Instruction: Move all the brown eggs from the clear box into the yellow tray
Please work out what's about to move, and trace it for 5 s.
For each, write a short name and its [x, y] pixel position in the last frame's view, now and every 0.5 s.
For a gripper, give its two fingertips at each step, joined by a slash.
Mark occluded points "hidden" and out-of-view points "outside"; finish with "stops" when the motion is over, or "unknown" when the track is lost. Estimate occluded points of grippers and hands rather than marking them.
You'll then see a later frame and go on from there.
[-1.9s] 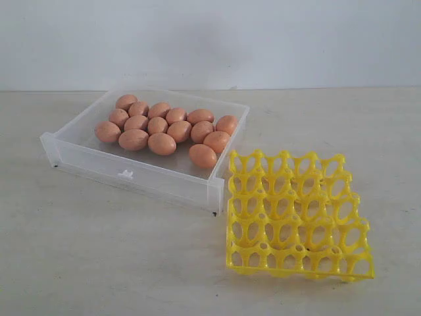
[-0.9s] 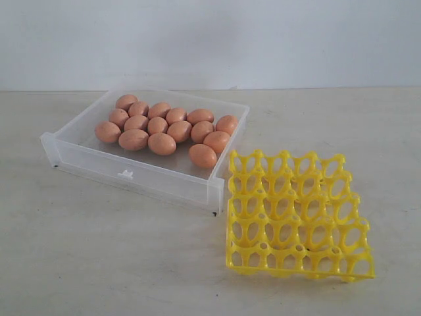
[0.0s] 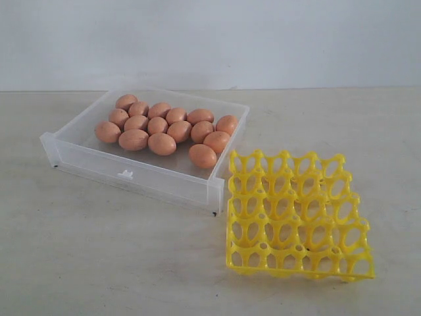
brown egg: [203, 156] [203, 156] [203, 156] [203, 156] [204, 158] hidden hidden [159, 41] [219, 69] [263, 114] [251, 132]
robot's right gripper: outside outside outside [169, 137]/[173, 134] [187, 170]/[209, 149] [186, 169]/[203, 154] [186, 155]/[204, 141] [127, 103]/[150, 94] [208, 49]/[239, 43] [253, 144]/[277, 135] [237, 151]/[250, 139]

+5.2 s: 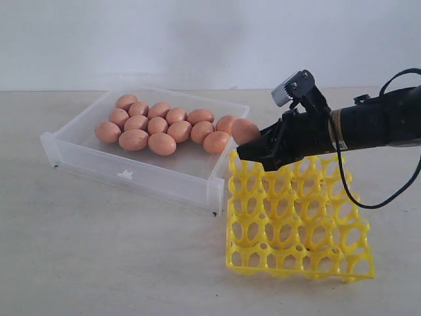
brown egg: [246, 133] [244, 140] [243, 146] [243, 152] [244, 158] stops
brown egg: [162, 144] [162, 144] [162, 144] [162, 144] [162, 144] [162, 144] [162, 144] [161, 143] [154, 137] [147, 130] [225, 83]
robot's right gripper: [238, 152]/[250, 140] [238, 161]/[250, 149] [238, 163]/[249, 151] [235, 164]/[247, 150] [229, 147]/[250, 130] [177, 79]/[177, 79] [123, 131]/[123, 131] [142, 151]/[165, 130] [149, 154]/[166, 138] [127, 113]/[151, 100] [174, 57]/[208, 49]

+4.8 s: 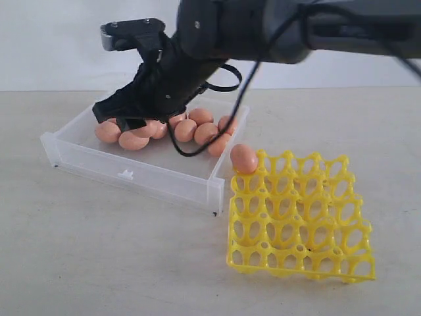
brown egg: [143, 126] [304, 51] [286, 109] [273, 139] [272, 154] [274, 161] stops
brown egg: [219, 144] [219, 144] [219, 144] [219, 144] [219, 144] [219, 144] [219, 144] [219, 144] [219, 144] [218, 146] [214, 153]
robot's right gripper: [121, 124]/[150, 116] [323, 68]/[357, 74] [251, 129]/[265, 120] [261, 158]/[273, 143] [255, 150]/[271, 133] [249, 113]/[268, 99] [128, 52]/[137, 47] [169, 112]/[170, 112] [150, 128]/[175, 118] [174, 120]/[203, 121] [171, 130]/[198, 132]

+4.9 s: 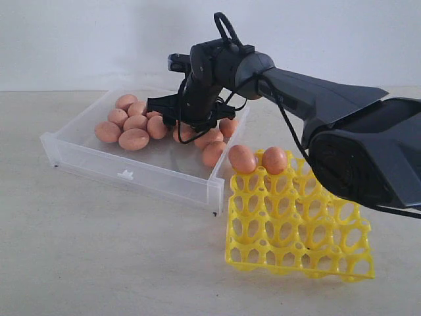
brown egg: [184, 132] [179, 124] [142, 113] [89, 105] [381, 100] [335, 121] [305, 141] [306, 150] [304, 155] [303, 160] [303, 160]
brown egg: [209, 138] [209, 137] [207, 134] [204, 130] stops
brown egg: [214, 153] [212, 153] [208, 149] [205, 143] stops
robot's right gripper: [171, 126]/[199, 128] [171, 131]/[195, 133] [132, 94]/[160, 88] [84, 96]/[120, 83] [367, 90]/[403, 90] [280, 154]/[294, 137] [283, 156]/[297, 142] [290, 152]/[306, 140] [287, 152]/[307, 138] [277, 70]/[299, 57] outside

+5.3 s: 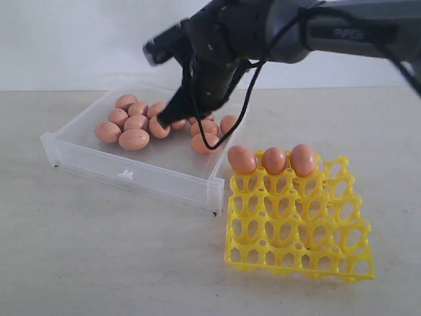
brown egg: [204, 130] [204, 130] [204, 130] hidden hidden hidden [206, 132] [205, 136] [195, 129] [170, 106] [174, 59]
brown egg: [205, 143] [205, 143] [206, 143] [197, 142] [170, 141] [164, 140] stops
robot's right gripper: [195, 116]/[204, 110] [175, 140]/[192, 103] [184, 160]/[187, 122] [192, 162]/[209, 130] [194, 149]/[194, 149] [177, 155]/[202, 128] [187, 148]/[196, 109] [191, 152]/[203, 132] [180, 150]/[199, 136] [152, 117]/[176, 107] [244, 55]/[279, 50]

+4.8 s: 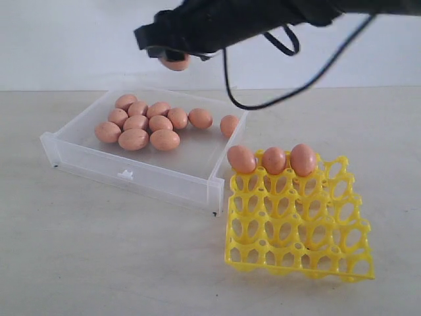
brown egg: [174, 59] hidden [343, 147] [339, 150] [336, 150] [334, 152] [333, 159] [332, 165] [332, 165] [332, 165] hidden
robot's right gripper: [148, 49]/[178, 44] outside [330, 123]/[346, 123] [326, 145]/[343, 142] [322, 148]/[337, 144] [321, 143]/[340, 139] [325, 116]/[333, 115] [153, 77]/[153, 77] [170, 91]/[170, 91] [148, 146]/[148, 146] [137, 138]/[147, 108]

